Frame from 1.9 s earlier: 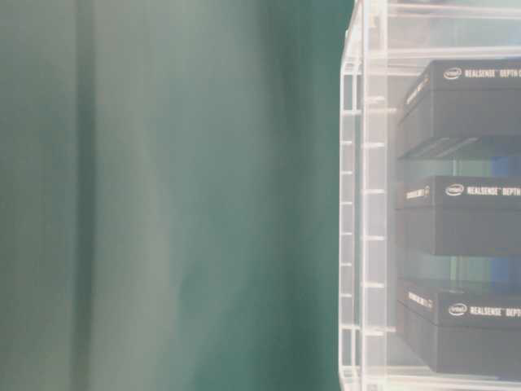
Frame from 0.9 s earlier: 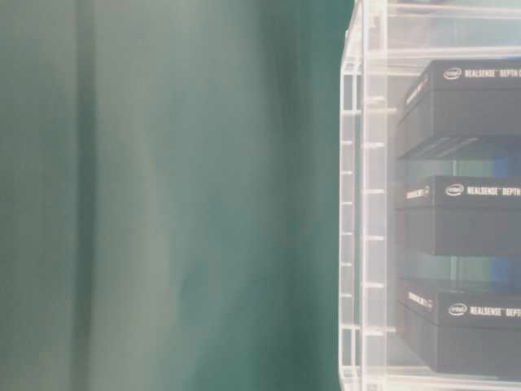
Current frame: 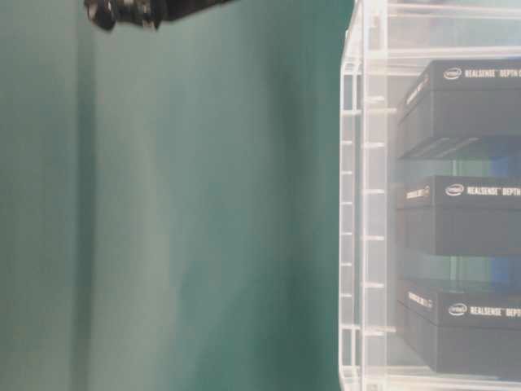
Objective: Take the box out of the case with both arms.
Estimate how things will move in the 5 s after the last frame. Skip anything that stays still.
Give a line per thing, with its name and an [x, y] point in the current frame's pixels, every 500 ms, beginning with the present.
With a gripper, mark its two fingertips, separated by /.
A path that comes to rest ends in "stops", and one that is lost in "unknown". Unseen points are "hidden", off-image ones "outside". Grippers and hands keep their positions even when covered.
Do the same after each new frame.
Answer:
left gripper: outside [214, 332]/[220, 389] [216, 300]/[223, 368] [221, 279]/[229, 351] [226, 275]/[233, 348] [226, 272]/[234, 344] [226, 271]/[234, 344] [230, 272]/[238, 344] [236, 273]/[243, 345] [251, 275]/[257, 347] [308, 283]/[313, 353]
right gripper: [251, 0]/[264, 0] [251, 97]/[265, 42] [252, 150]/[266, 81] [252, 165]/[266, 98] [252, 165]/[266, 98] [252, 165]/[266, 98] [252, 165]/[266, 98] [253, 165]/[266, 97] [253, 163]/[267, 96] [264, 162]/[276, 94] [323, 161]/[332, 91]

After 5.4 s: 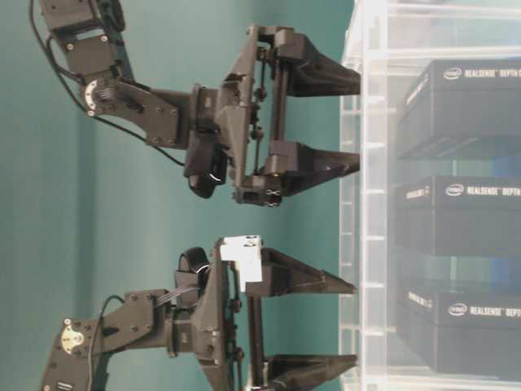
black RealSense box: [467, 108] [467, 112] [467, 116] [467, 117] [467, 113] [466, 112] [457, 112] [364, 117] [280, 123] [244, 127] [208, 132]
black RealSense box: [469, 327] [469, 327] [469, 327] [469, 327] [470, 329] [470, 329] [461, 333] [380, 327] [296, 321] [239, 320] [183, 319]
left gripper: [356, 290]/[360, 359] [383, 286]/[386, 356] [410, 282]/[412, 352] [415, 281]/[418, 351] [417, 285]/[419, 350] [418, 286]/[419, 350] [407, 290]/[405, 357] [320, 286]/[322, 353] [233, 282]/[239, 348] [180, 281]/[187, 349] [127, 280]/[134, 349]
right gripper: [373, 160]/[379, 88] [392, 166]/[398, 95] [412, 172]/[418, 101] [416, 173]/[422, 103] [418, 161]/[424, 94] [418, 158]/[424, 91] [401, 159]/[407, 94] [323, 163]/[333, 100] [248, 167]/[260, 105] [203, 167]/[215, 106] [157, 168]/[170, 107]

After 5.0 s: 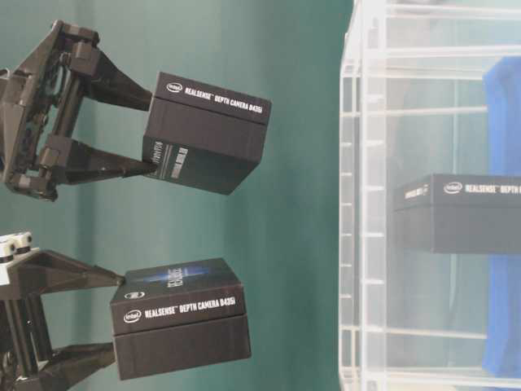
black RealSense box: [207, 132] [206, 131] [206, 130] [206, 129] [206, 129] [205, 129] [200, 114] [157, 78] [120, 55] [109, 51] [109, 51]
black RealSense box: [181, 319] [181, 319] [181, 319] [182, 319] [182, 319] [182, 319] [169, 322] [132, 350] [109, 374] [106, 382] [106, 383]
left gripper: [125, 280]/[132, 349] [125, 281]/[132, 350] [125, 281]/[132, 350] [125, 281]/[133, 350] [125, 281]/[133, 350] [125, 281]/[133, 350] [112, 279]/[117, 353] [56, 306]/[58, 378] [12, 345]/[12, 389] [0, 364]/[0, 389] [0, 365]/[0, 389]
right gripper: [155, 168]/[168, 108] [156, 167]/[168, 106] [156, 166]/[168, 105] [156, 165]/[168, 103] [156, 165]/[168, 103] [156, 166]/[168, 103] [150, 157]/[163, 91] [103, 136]/[117, 44] [52, 106]/[68, 9] [33, 91]/[49, 0] [33, 91]/[49, 0]

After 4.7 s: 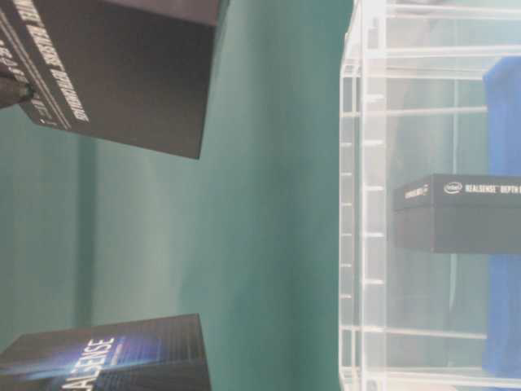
black RealSense box: [109, 51] [109, 51] [109, 51] [129, 46] [182, 34] [263, 28] [449, 44] [509, 45] [519, 49] [519, 49] hidden
black RealSense box: [106, 383] [106, 383] [106, 383] [126, 384] [178, 387] [260, 389] [456, 389] [509, 387] [517, 385] hidden hidden
left gripper: [0, 365]/[0, 389] [0, 365]/[0, 389] [0, 365]/[0, 389] [21, 368]/[22, 389] [78, 376]/[80, 389] [174, 384]/[178, 389] [425, 389]/[427, 389] [507, 371]/[507, 389] [519, 365]/[519, 389] [519, 362]/[519, 389] [477, 340]/[478, 389]
right gripper: [33, 91]/[49, 0] [33, 91]/[49, 0] [33, 91]/[49, 0] [51, 89]/[68, 0] [101, 83]/[119, 0] [184, 80]/[203, 0] [398, 84]/[414, 0] [501, 79]/[504, 0] [519, 84]/[519, 0] [519, 86]/[519, 0] [482, 88]/[486, 0]

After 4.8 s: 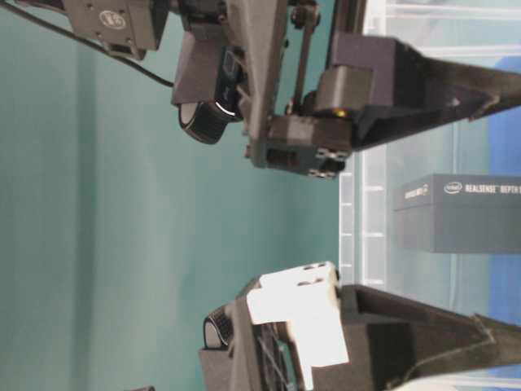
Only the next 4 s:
left gripper: [519, 345]/[519, 389] [403, 332]/[408, 389] [285, 318]/[294, 389] [194, 316]/[207, 389] [164, 324]/[178, 389] [156, 338]/[167, 389] outside outside outside
right gripper: [519, 88]/[519, 0] [418, 87]/[428, 0] [315, 86]/[335, 0] [231, 88]/[258, 0] [198, 91]/[226, 0] [197, 78]/[225, 0] [190, 28]/[217, 0] outside outside

